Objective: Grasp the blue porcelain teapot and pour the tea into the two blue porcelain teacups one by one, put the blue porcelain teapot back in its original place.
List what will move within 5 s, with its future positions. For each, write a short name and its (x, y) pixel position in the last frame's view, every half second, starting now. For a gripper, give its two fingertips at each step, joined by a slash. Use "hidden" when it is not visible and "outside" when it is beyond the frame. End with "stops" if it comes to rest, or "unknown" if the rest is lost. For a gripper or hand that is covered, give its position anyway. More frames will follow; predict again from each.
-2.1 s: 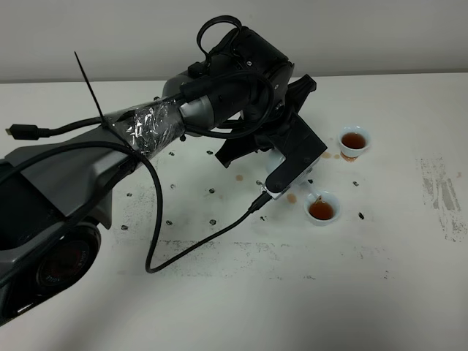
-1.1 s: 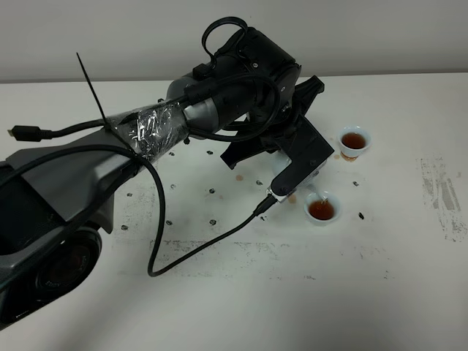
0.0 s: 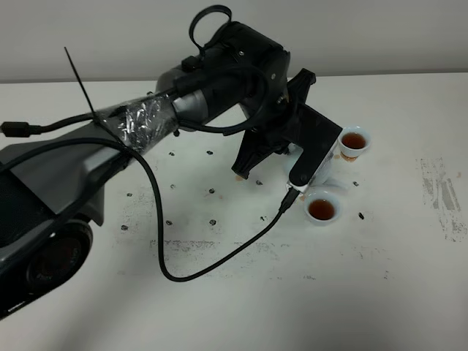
pale blue porcelain teapot: (308, 162) (295, 130) (299, 148) (287, 160) (274, 131) (266, 105) (271, 100) (276, 96) (273, 90) (252, 100) (222, 128)
black robot gripper: (284, 152)/(287, 146) (267, 130)/(267, 124) (273, 153)/(270, 143) (263, 164)/(260, 155) (249, 137)/(246, 129) (242, 113)/(239, 105) (247, 110)/(244, 101) (252, 107)/(248, 99) (250, 103)/(246, 95) (227, 112)/(225, 104) (196, 139)/(194, 130)

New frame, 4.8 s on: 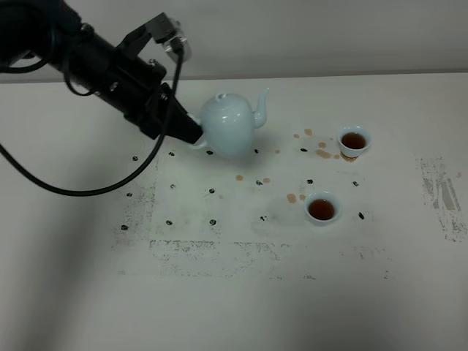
pale blue porcelain teapot: (227, 125) (213, 132) (222, 148) (212, 153) (200, 154) (204, 161) (209, 168) (213, 175) (213, 177) (213, 179) (214, 183)
black robot gripper: (202, 135)/(200, 127) (188, 144)/(185, 135) (197, 159)/(195, 150) (189, 161)/(187, 153) (177, 162)/(175, 153) (182, 168)/(179, 159) (186, 175)/(184, 166) (190, 180)/(188, 172) (190, 183)/(188, 174) (191, 186)/(189, 176) (191, 188)/(189, 176)

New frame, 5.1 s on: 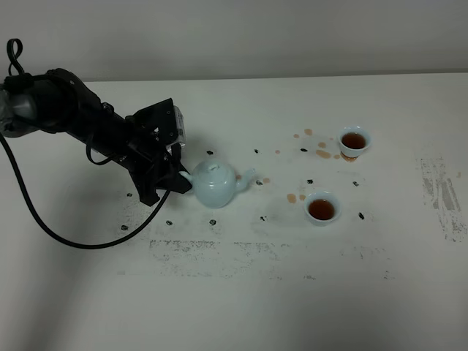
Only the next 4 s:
black robot gripper: (192, 188)/(189, 175) (194, 203)/(189, 159) (200, 159)/(186, 122) (206, 122)/(183, 91) (209, 106)/(182, 76) (196, 100)/(165, 72) (76, 125)/(32, 120) (29, 203)/(0, 203) outside

